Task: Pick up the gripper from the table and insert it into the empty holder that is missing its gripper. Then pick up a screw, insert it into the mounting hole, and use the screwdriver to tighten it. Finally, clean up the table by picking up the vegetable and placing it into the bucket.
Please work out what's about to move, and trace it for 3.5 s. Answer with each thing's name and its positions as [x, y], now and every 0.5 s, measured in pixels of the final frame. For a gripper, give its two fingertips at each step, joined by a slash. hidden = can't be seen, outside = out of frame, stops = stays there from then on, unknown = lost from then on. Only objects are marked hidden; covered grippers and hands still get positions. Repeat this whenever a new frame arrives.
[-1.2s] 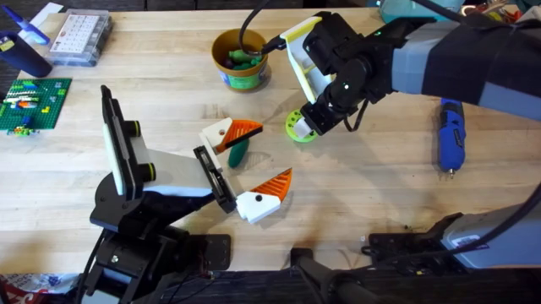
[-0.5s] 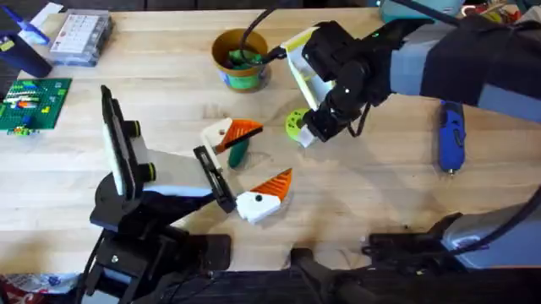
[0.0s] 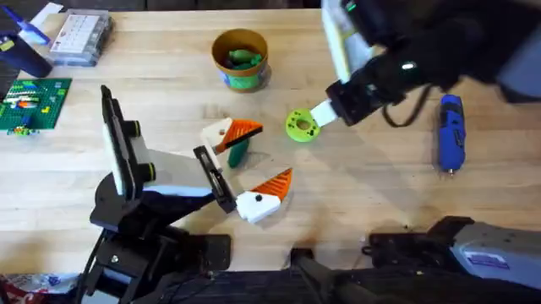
robot's right gripper: [320, 117]/[333, 110] [325, 130]/[337, 124] [311, 135]/[323, 129] [305, 134]/[316, 128] [310, 131]/[312, 130] [310, 131]/[310, 131] [312, 107]/[312, 107] [290, 71]/[290, 71]

